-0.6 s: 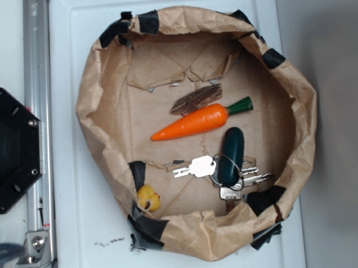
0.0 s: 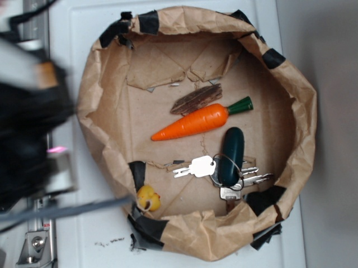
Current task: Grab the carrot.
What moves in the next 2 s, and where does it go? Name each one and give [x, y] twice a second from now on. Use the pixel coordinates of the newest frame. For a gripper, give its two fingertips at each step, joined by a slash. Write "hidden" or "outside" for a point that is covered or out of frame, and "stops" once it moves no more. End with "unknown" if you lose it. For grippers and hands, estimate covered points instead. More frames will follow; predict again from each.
orange toy carrot: [201, 119] [201, 119] [201, 119] [186, 125] [169, 121]
bunch of metal keys: [222, 176] [222, 176] [222, 176] [228, 183] [229, 185]
brown wood piece: [197, 99] [197, 99] hidden hidden [155, 113]
robot's right gripper: [30, 88]/[36, 170] [177, 80]/[182, 138] [214, 106]/[204, 153] [205, 120]/[204, 157] [179, 107]/[187, 149]

